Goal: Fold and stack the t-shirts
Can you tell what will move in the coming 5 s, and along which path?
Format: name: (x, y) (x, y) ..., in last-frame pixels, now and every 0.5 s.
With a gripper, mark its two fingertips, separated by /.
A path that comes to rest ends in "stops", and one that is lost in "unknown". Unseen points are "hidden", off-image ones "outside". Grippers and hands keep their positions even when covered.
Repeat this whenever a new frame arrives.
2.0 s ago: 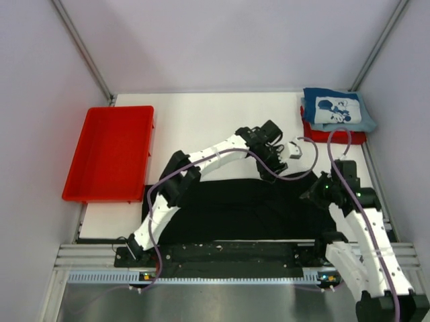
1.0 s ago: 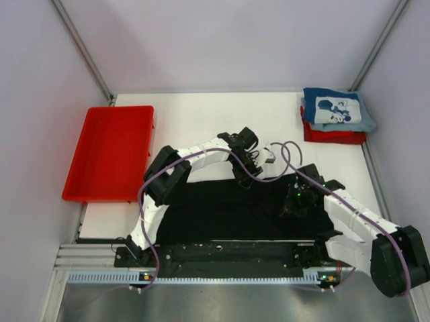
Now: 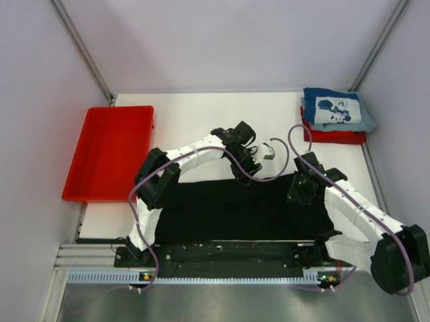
black t-shirt: (238, 210) (238, 210) (237, 210) (235, 203) (233, 190) (232, 188) (228, 174) (227, 170) (231, 171) (235, 172) (238, 172)
robot's left gripper: (246, 178)/(248, 185) (234, 169)/(236, 175) (199, 167)/(203, 173) (167, 192)/(171, 196) (161, 194)/(165, 199) (164, 188)/(166, 190) (166, 205)/(168, 208) (172, 206)/(173, 210) (178, 215)/(179, 219) (195, 224)/(193, 230) (193, 219)/(192, 227)
robot's right gripper: (289, 201)/(289, 201) (249, 215)/(250, 215) (288, 181)/(296, 184) (300, 172)/(301, 173) (290, 137)/(293, 138) (298, 174)/(298, 175) (275, 137)/(275, 137) (280, 125)/(282, 126) (274, 123)/(277, 125) (275, 118)/(276, 119) (237, 145)/(238, 145)

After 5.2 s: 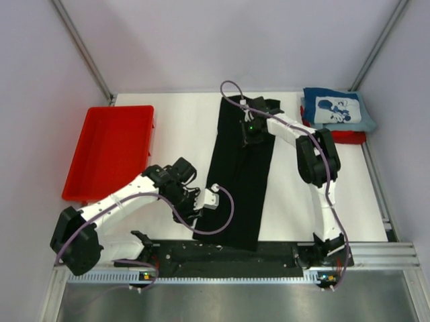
black t-shirt: (239, 172) (240, 172) (240, 172) (240, 171) (242, 161) (244, 149) (244, 146) (245, 146) (245, 146) (245, 146) (242, 154)
robot's left gripper: (193, 217)/(192, 226) (200, 232)/(191, 247) (200, 232)/(196, 240) (199, 234)/(199, 234) (209, 197)/(209, 197) (218, 154)/(218, 154) (220, 147)/(220, 147) (214, 123)/(217, 128) (215, 179)/(212, 190) (211, 179)/(211, 184) (208, 186)/(208, 186)
robot's right gripper: (242, 147)/(242, 147) (244, 164)/(252, 154) (261, 248)/(253, 233) (250, 250)/(249, 249) (250, 199)/(250, 199) (259, 158)/(259, 157) (264, 147)/(265, 146) (270, 142)/(277, 136) (260, 196)/(258, 182) (263, 193)/(262, 189) (263, 195)/(263, 194)

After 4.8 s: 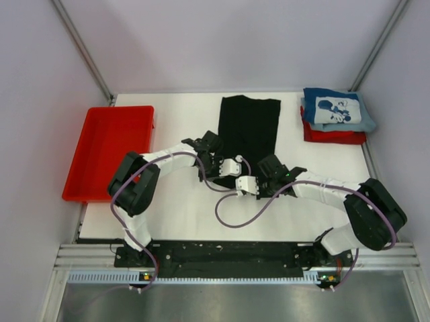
black t-shirt: (245, 146) (238, 166) (233, 187) (234, 183) (235, 177) (235, 174) (235, 174) (233, 174) (241, 164) (273, 138) (308, 115)
robot's left gripper: (212, 181)/(212, 181) (197, 198)/(197, 198) (191, 197)/(191, 197) (206, 156)/(206, 156) (211, 152)/(211, 152) (202, 133)/(205, 135) (207, 161)/(209, 164) (206, 170)/(208, 172) (198, 153)/(210, 165) (179, 137)/(193, 150) (178, 138)/(192, 151)
robot's right gripper: (264, 191)/(264, 190) (261, 208)/(260, 208) (263, 198)/(263, 197) (267, 166)/(267, 165) (266, 159)/(266, 159) (267, 138)/(275, 134) (265, 169)/(276, 170) (260, 168)/(260, 168) (264, 150)/(264, 150) (289, 119)/(290, 119) (314, 91)/(314, 90)

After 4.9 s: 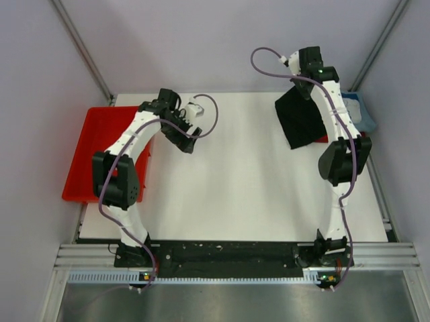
black t-shirt: (306, 116) (320, 107) (327, 98) (331, 99) (336, 100) (340, 102) stops
robot's left gripper: (178, 139)/(192, 152) (177, 138)/(191, 150) (176, 137)/(190, 150) (176, 137)/(190, 150) (173, 141)/(187, 154) (172, 143)/(186, 155) (168, 150)/(183, 163) (155, 156)/(173, 168) (145, 153)/(167, 158) stops
robot's right gripper: (312, 93)/(312, 93) (323, 77)/(324, 76) (335, 66)/(336, 65) (350, 72)/(351, 71) (362, 79)/(362, 78) (367, 80)/(388, 64) (338, 82)/(362, 68) (303, 136)/(329, 133) (300, 164)/(323, 165) (302, 156)/(326, 157) (302, 156)/(326, 157)

